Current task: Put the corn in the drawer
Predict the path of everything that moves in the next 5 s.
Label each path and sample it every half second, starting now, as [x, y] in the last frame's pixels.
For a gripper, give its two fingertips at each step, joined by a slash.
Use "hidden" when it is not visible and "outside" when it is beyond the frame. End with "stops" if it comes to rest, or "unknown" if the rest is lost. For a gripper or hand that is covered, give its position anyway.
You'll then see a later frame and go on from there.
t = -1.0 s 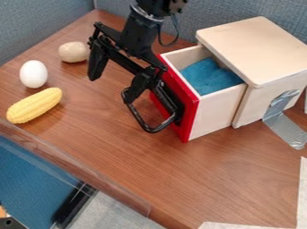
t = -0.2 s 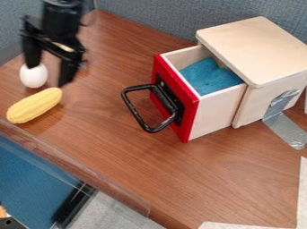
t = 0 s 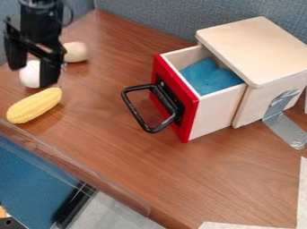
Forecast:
yellow corn cob: [35, 105] [35, 105] [35, 105] [34, 99] [33, 93] [59, 81] [106, 67] [151, 60] [171, 53] [178, 50] [188, 57]
black robot gripper: [16, 68]/[47, 86] [9, 88]/[32, 106] [6, 96]/[29, 114] [12, 93]/[35, 108] [18, 90]/[41, 102] [45, 79]/[70, 89] [90, 67]/[118, 76] [136, 61]/[165, 69] [155, 57]/[184, 62] [164, 56]/[193, 57] [173, 60]/[204, 61]

